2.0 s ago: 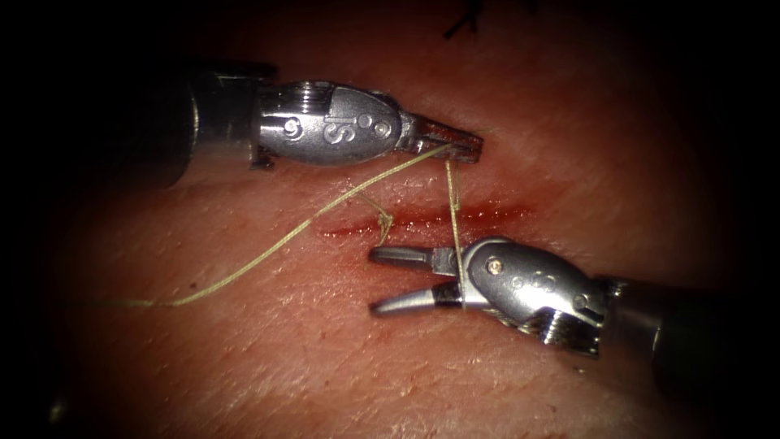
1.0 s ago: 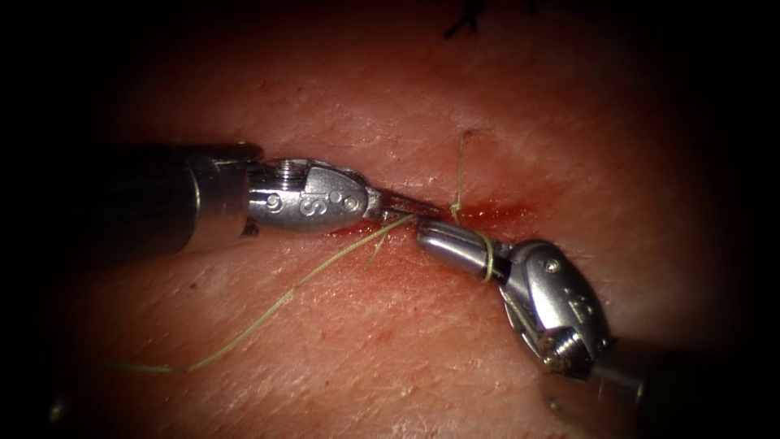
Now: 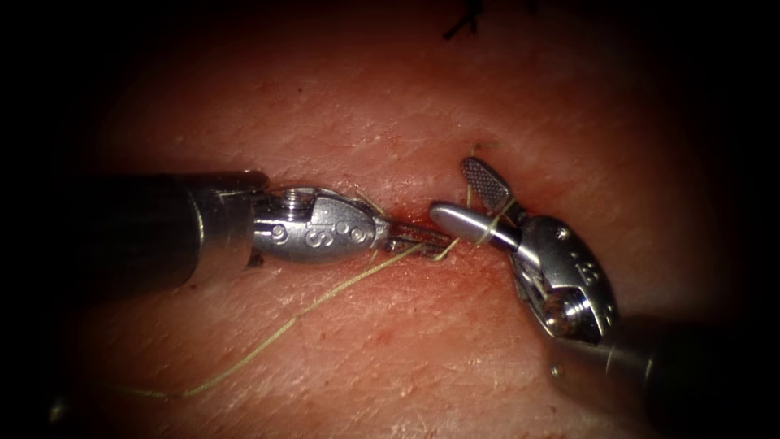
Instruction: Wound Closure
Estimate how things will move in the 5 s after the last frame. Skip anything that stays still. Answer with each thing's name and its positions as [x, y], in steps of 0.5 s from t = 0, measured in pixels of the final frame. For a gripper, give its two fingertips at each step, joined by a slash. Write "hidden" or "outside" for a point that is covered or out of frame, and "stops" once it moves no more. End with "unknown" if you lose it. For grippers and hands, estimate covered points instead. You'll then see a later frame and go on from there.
pale green suture thread: [346, 284] [349, 299] [363, 305] [361, 309] [345, 270] [329, 180] [342, 91] [350, 57] stops
short green suture tail: [470, 169] [484, 163] [484, 161] [496, 156] [494, 166] [473, 196] [461, 216] [463, 237] [452, 253] [427, 263] [414, 271]
left gripper: [452, 241]/[447, 255] [472, 251]/[467, 265] [487, 251]/[483, 266] [475, 262]/[470, 278] [458, 223]/[454, 238] [446, 136]/[443, 152] [444, 76]/[441, 91] outside outside outside outside
right gripper: [464, 161]/[430, 210] [489, 174]/[445, 215] [485, 151]/[435, 184] [474, 157]/[468, 164] [475, 170]/[469, 178] [458, 202]/[452, 211] [448, 220]/[442, 229] [446, 232]/[440, 242] [434, 241]/[429, 252] [417, 248]/[414, 256] [409, 253]/[406, 260]

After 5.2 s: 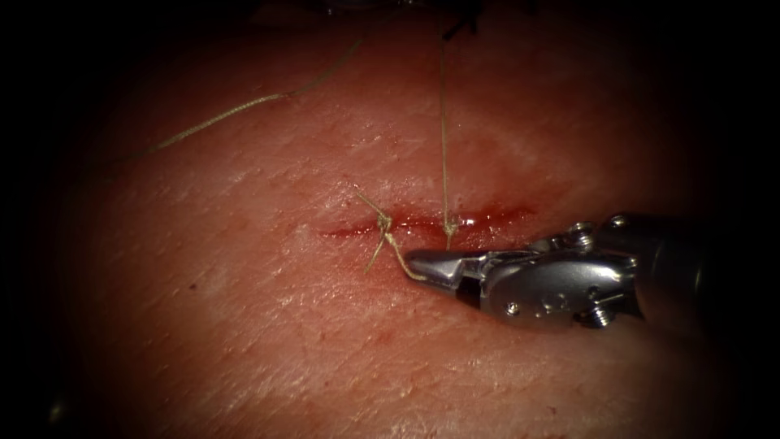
pale green suture thread: [349, 56] [342, 40] [340, 27] [343, 22] [347, 24] [350, 25] [353, 27] [339, 26] [271, 17] [231, 16] [247, 82]
short green suture tail: [412, 273] [463, 257] [484, 249] [484, 244] [486, 240] [488, 238] [488, 237] stops
right gripper: [407, 255]/[405, 262] [509, 259]/[500, 324] [537, 171]/[517, 248] [484, 89]/[456, 153] [414, 107]/[386, 169] [397, 128]/[373, 180] [388, 154]/[376, 182] [389, 168]/[383, 187] [427, 144]/[410, 205] [481, 149]/[467, 212] [571, 158]/[558, 218]

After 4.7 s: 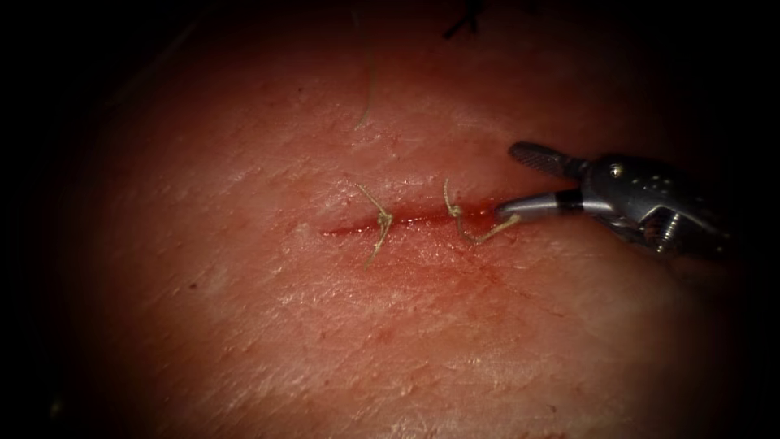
pale green suture thread: [205, 15] [275, 127] [281, 110] [287, 93] [292, 76] [291, 77] [290, 78] [292, 75] [292, 72] [294, 67] [299, 53]
short green suture tail: [491, 233] [491, 233] [491, 232] [491, 231] [491, 230] [492, 229] [494, 227] [495, 224] [494, 210] [488, 189] [466, 174]
left gripper: outside [363, 24]/[358, 74] outside outside outside outside [517, 119]/[522, 246] [522, 179]/[524, 235] [522, 204]/[522, 218] [514, 184]/[513, 197] [486, 169]/[485, 181]
right gripper: [511, 149]/[497, 211] [611, 163]/[598, 223] [608, 175]/[596, 236] [605, 187]/[593, 249] [602, 199]/[590, 262] [598, 195]/[584, 259] [595, 191]/[579, 255] [587, 195]/[572, 260] [568, 200]/[552, 266] [515, 197]/[491, 263] [456, 178]/[419, 240]

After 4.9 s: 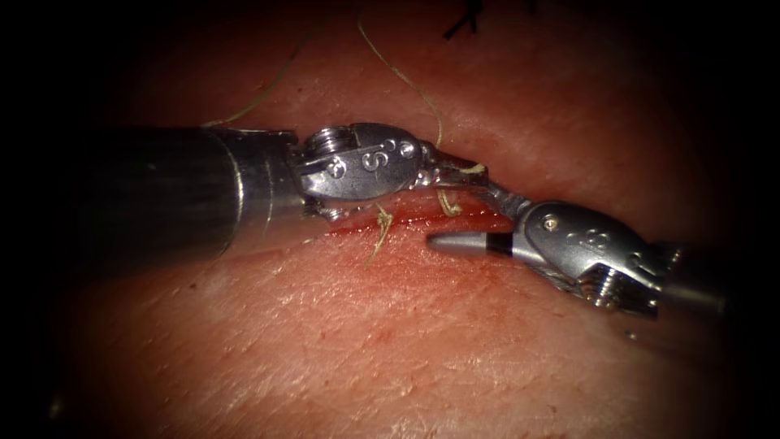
pale green suture thread: [299, 54] [299, 51] [299, 53] [299, 54] [299, 54] [354, 63] [396, 69] [396, 69] [389, 60] [389, 60] [396, 68]
short green suture tail: [467, 176] [463, 169] [459, 174] [463, 170] [466, 167] [393, 141] [308, 127] [239, 151] [215, 155] [210, 144] [201, 137]
left gripper: [486, 169]/[485, 182] [486, 167]/[486, 180] [483, 172]/[482, 186] [487, 169]/[486, 184] [490, 165]/[490, 181] [417, 140]/[417, 155] [331, 126]/[331, 140] [262, 128]/[269, 173] [171, 114]/[178, 195] [200, 136]/[204, 243] [299, 178]/[300, 305]
right gripper: [463, 178]/[427, 240] [427, 178]/[389, 241] [408, 175]/[378, 231] [385, 180]/[355, 230] [368, 195]/[359, 213] [413, 205]/[400, 252] [499, 225]/[476, 301] [584, 247]/[559, 324] [606, 256]/[580, 332] [604, 238]/[579, 317] [603, 210]/[580, 291]

